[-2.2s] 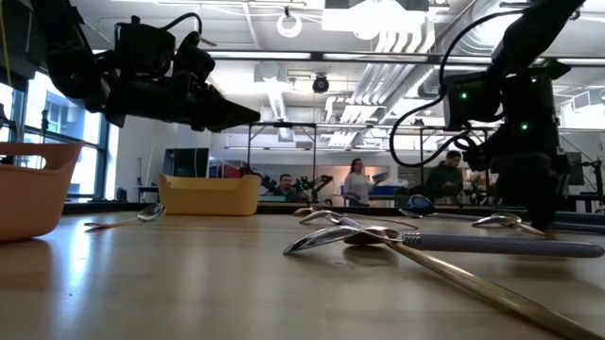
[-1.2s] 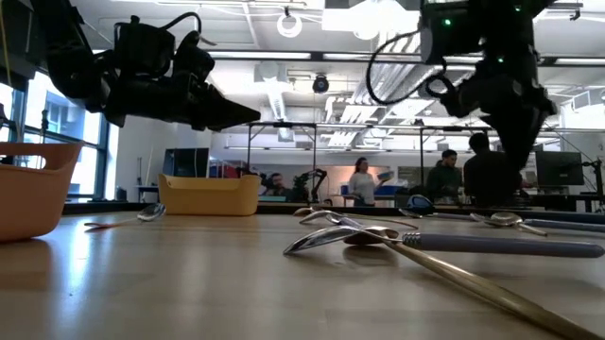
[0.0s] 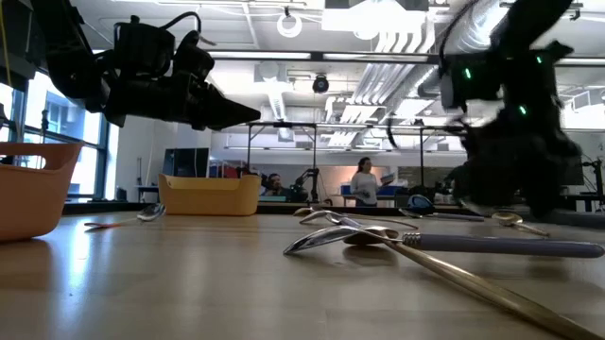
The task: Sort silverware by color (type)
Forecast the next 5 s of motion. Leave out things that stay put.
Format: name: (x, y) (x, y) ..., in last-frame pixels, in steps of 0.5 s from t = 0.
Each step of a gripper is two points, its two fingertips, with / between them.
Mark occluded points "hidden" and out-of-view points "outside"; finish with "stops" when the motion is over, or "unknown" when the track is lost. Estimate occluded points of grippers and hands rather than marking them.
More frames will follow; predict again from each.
robot's right gripper: (540, 215)/(542, 214) (577, 119)/(581, 121) outside outside outside outside outside outside outside outside outside

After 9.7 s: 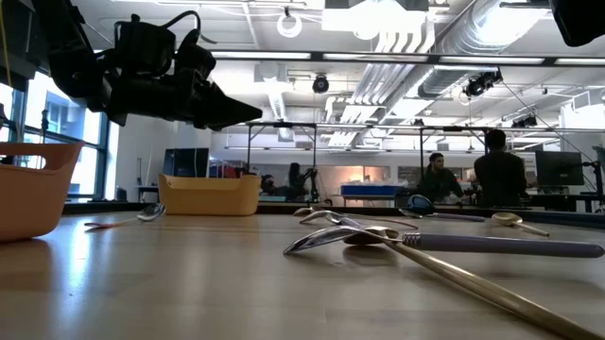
robot's left gripper: (262, 114)/(262, 114) (262, 114)/(262, 114) (262, 114)/(262, 114) (262, 114)/(262, 114) (273, 115)/(273, 115) (286, 115)/(286, 115) (308, 135)/(308, 135) (328, 184)/(327, 182) (315, 210)/(314, 215) (316, 215)/(315, 220) (313, 217)/(313, 217)
robot's right gripper: outside outside outside outside (603, 112)/(603, 112) (417, 138)/(417, 138) (395, 130)/(395, 130) (413, 135)/(413, 135) stops

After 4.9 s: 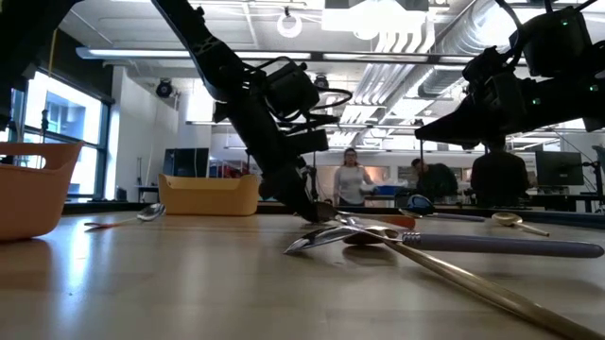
orange-handled spoon: (361, 216) (348, 189) (261, 149) (213, 166) (214, 186) hidden hidden hidden hidden hidden hidden
robot's left gripper: (313, 217)/(313, 217) (302, 191)/(302, 191) (216, 146)/(216, 146) (172, 157)/(172, 157) (177, 184)/(178, 184) (180, 183)/(181, 183) (220, 155)/(223, 155) (262, 123)/(263, 122) (263, 111)/(263, 110) (255, 126)/(255, 126) (255, 126)/(255, 126)
robot's right gripper: (415, 134)/(415, 134) (413, 125)/(413, 125) (414, 122)/(414, 122) (415, 121)/(415, 121) (415, 121)/(415, 121) (415, 121)/(415, 121) (410, 120)/(410, 122) (390, 123)/(397, 127) (356, 147)/(361, 151) (336, 205)/(341, 206) (342, 219)/(344, 219)

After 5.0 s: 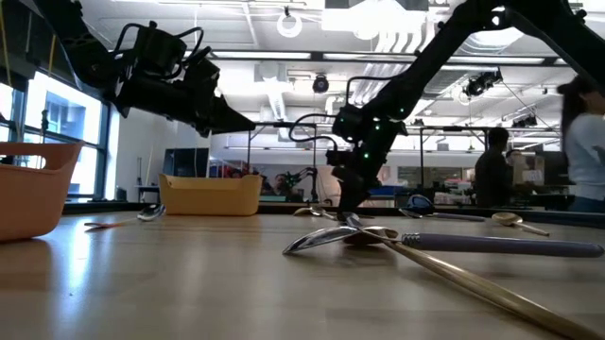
gold spoon: (323, 214) (330, 212) (344, 164) (337, 100) (334, 57) (334, 46) (336, 45) (337, 45) (322, 37) (202, 23) (76, 2)
robot's left gripper: (255, 126)/(255, 126) (256, 123)/(256, 123) (258, 118)/(258, 118) (289, 90)/(290, 83) (320, 71)/(322, 61) (333, 31)/(329, 18) (334, 20)/(332, 13) (333, 18)/(333, 17) (326, 23)/(326, 23) (238, 20)/(238, 20) (48, 2)/(48, 2)
robot's right gripper: (342, 219)/(344, 219) (340, 207)/(340, 207) (342, 168)/(342, 168) (341, 108)/(341, 109) (337, 69)/(338, 69) (338, 60)/(338, 60) (338, 57)/(338, 57) (337, 57)/(337, 57) (336, 72)/(338, 79) (344, 118)/(344, 118) (343, 116)/(343, 116)

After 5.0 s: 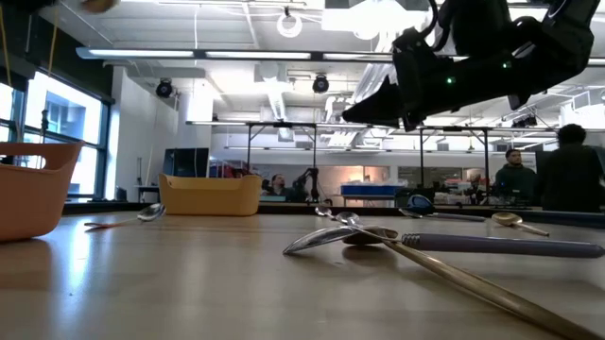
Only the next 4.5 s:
gold spoon: (76, 2) (5, 108) (2, 153) hidden hidden hidden hidden hidden hidden hidden
robot's left gripper: (48, 2)/(48, 2) outside outside outside (221, 30)/(221, 30) (274, 78)/(274, 78) (273, 107)/(273, 107) stops
robot's right gripper: (343, 116)/(343, 116) (346, 111)/(346, 111) (346, 114)/(346, 114) (345, 108)/(345, 108) (341, 82)/(341, 82) (358, 128)/(358, 128) (356, 170)/(356, 170) (386, 139)/(386, 140) (448, 141)/(442, 155) (477, 255)/(469, 253)

